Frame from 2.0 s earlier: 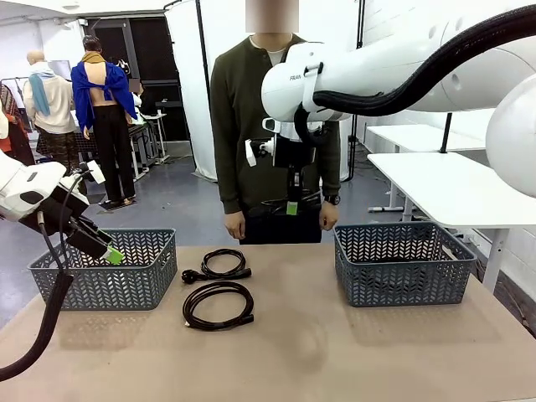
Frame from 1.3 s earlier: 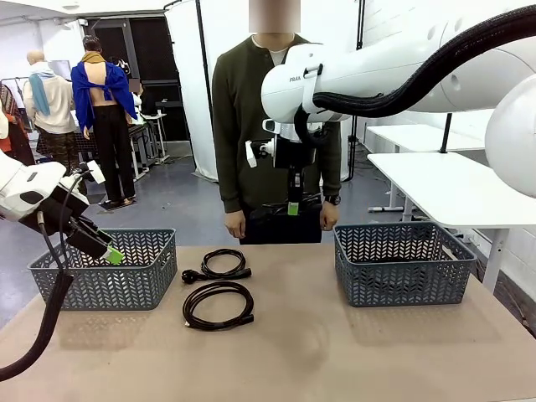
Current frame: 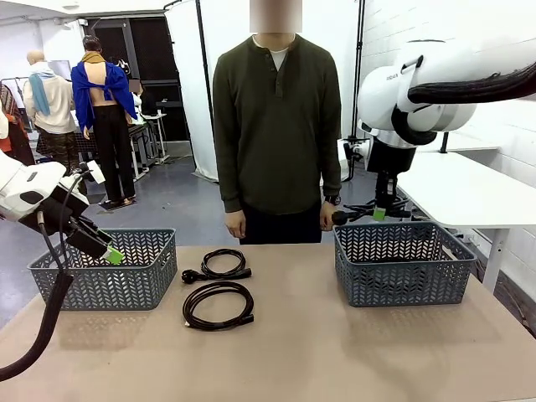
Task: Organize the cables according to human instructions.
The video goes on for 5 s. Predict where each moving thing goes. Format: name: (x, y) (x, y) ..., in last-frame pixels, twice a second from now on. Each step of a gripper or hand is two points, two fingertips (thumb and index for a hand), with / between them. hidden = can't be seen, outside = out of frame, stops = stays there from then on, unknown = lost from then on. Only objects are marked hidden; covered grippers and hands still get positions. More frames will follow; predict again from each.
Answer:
black coiled power cable: (372, 212) (381, 220) (383, 227) (384, 230) (389, 264) stops
robot's right gripper: (376, 215)/(376, 218) (388, 224)/(389, 227) (388, 231)/(388, 235) (388, 234)/(389, 238) (389, 227)/(392, 240) (390, 220)/(395, 241) (392, 222)/(396, 242) (389, 219)/(389, 238) (375, 214)/(366, 233) (351, 220)/(338, 243) (343, 223)/(330, 246)

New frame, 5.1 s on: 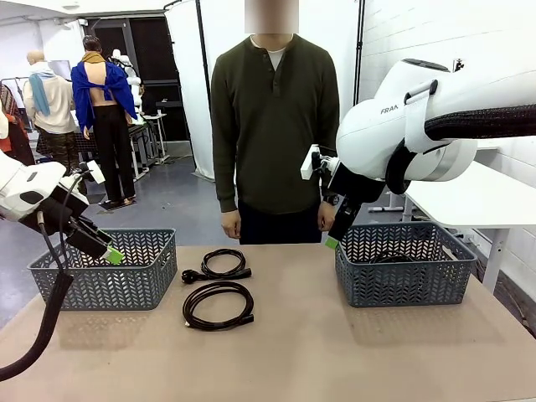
hand on the left: (238, 234)/(235, 238) (166, 217)/(157, 217) (163, 224)/(139, 228) (164, 223)/(140, 228) (164, 222)/(140, 228) (162, 220)/(140, 228) (161, 219)/(138, 228) (161, 219)/(137, 228) (161, 219)/(137, 228) outside outside
hand on the right: (320, 228)/(322, 231) (323, 229)/(327, 233) outside (359, 222)/(364, 226) (346, 225)/(351, 229) (321, 228)/(325, 232) stops
robot's left gripper: (119, 259)/(110, 242) (119, 259)/(110, 242) (119, 259)/(110, 242) (119, 259)/(110, 242) (119, 259)/(110, 242) (142, 264)/(135, 244) (178, 283)/(179, 259) (186, 295)/(192, 270) (188, 296)/(193, 270) (195, 302)/(201, 276) (208, 311)/(212, 285)

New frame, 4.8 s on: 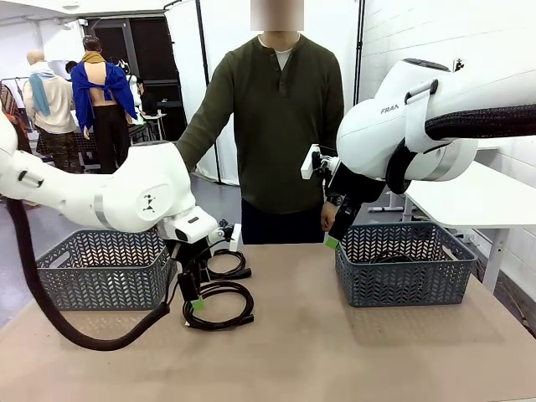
large black coiled cable: (219, 307) (219, 307) (219, 307) (219, 307) (219, 307) (219, 307) (219, 307) (219, 307) (221, 303) (221, 290) (206, 274)
hand on the left: outside outside outside outside (161, 219)/(138, 228) (161, 219)/(138, 228) (161, 219)/(138, 228) (161, 219)/(138, 228) (161, 219)/(138, 228) (161, 219)/(139, 227) (171, 221)/(152, 227)
robot's left gripper: (202, 308)/(207, 282) (215, 318)/(218, 292) (217, 326)/(219, 300) (218, 329)/(220, 304) (221, 334)/(223, 308) (221, 336)/(224, 310) (221, 337)/(224, 312) (220, 335)/(223, 319) (222, 328)/(223, 324) (224, 326)/(225, 323) (215, 284)/(216, 280)

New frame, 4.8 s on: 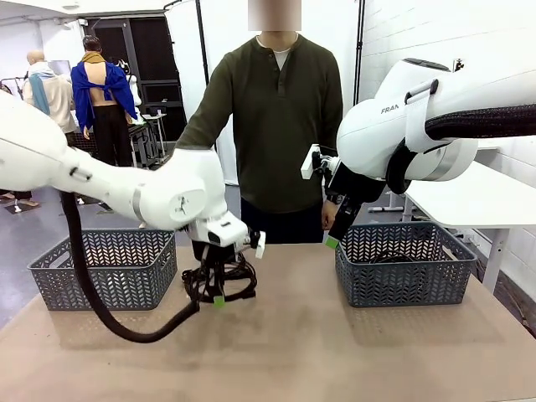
large black coiled cable: (220, 281) (185, 263) (149, 245) (114, 227) (111, 231) (110, 237) (113, 250) (114, 277) stops
hand on the left: (161, 219)/(139, 227) (187, 222)/(171, 228) (213, 225)/(204, 229) (240, 228)/(236, 229) stops
robot's left gripper: (223, 306)/(223, 302) (194, 256)/(195, 253) (134, 237)/(136, 234) (101, 246)/(104, 243) (105, 250)/(107, 248) (106, 255)/(108, 252) (107, 257)/(111, 251) (105, 253)/(112, 239) (103, 249)/(113, 233) stops

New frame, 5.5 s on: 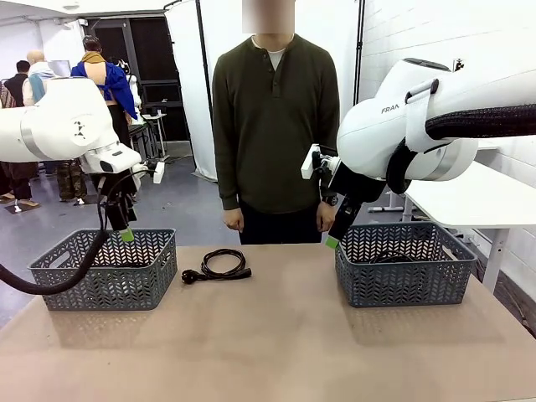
hand on the left: (241, 229)/(238, 231) (241, 230)/(237, 232) (240, 231)/(237, 233) (230, 232)/(227, 234) (201, 231)/(193, 235) (162, 219)/(139, 227) (163, 219)/(140, 227) (164, 219)/(141, 227) (160, 218)/(138, 227) (156, 215)/(135, 227) (153, 213)/(133, 228)
hand on the right: (318, 229)/(322, 231) (318, 229)/(322, 232) (318, 229)/(321, 232) (318, 229)/(321, 231) (320, 229)/(324, 231) (328, 228)/(332, 231) (343, 224)/(348, 227) (353, 221)/(358, 224) (336, 226)/(341, 230) (316, 232)/(320, 236) (314, 232)/(317, 235)
robot's left gripper: (129, 240)/(134, 221) (159, 246)/(159, 226) (171, 262)/(168, 240) (176, 263)/(173, 242) (175, 264)/(172, 242) (175, 264)/(172, 242) (175, 264)/(172, 242) (175, 264)/(172, 242) (175, 264)/(172, 242) (173, 259)/(174, 236) (189, 261)/(194, 240)

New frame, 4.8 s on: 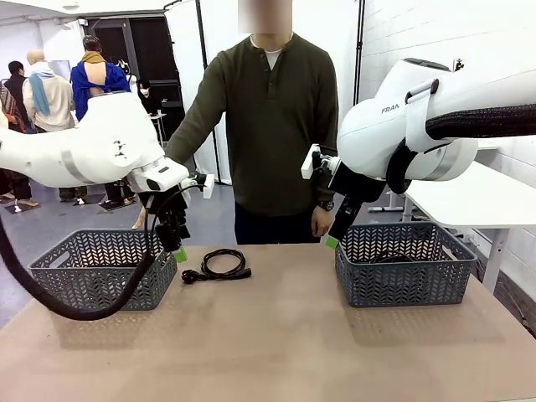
robot's left gripper: (183, 259)/(187, 237) (194, 264)/(201, 244) (206, 267)/(212, 248) (206, 266)/(212, 247) (207, 266)/(213, 247) (207, 268)/(214, 250) (212, 274)/(218, 257) (214, 279)/(220, 263) (214, 284)/(221, 268) (214, 288)/(220, 272) (214, 289)/(220, 273)

